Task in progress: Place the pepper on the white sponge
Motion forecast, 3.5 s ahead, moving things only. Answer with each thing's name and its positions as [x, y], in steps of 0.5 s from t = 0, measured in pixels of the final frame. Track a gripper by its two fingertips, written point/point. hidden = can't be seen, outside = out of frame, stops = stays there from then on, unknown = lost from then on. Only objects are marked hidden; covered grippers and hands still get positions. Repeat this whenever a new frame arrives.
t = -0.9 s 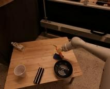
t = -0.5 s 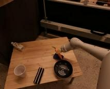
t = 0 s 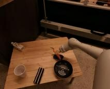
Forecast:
orange chili pepper: [57, 54] [58, 54] [59, 55] [59, 56] [58, 56] stops
robot's right gripper: [56, 53]/[55, 53] [56, 53]/[56, 53] [57, 54]/[57, 54] [57, 54]/[57, 55] [56, 54]/[56, 54] [58, 53]/[54, 55] [59, 53]/[54, 56] [59, 53]/[54, 56]

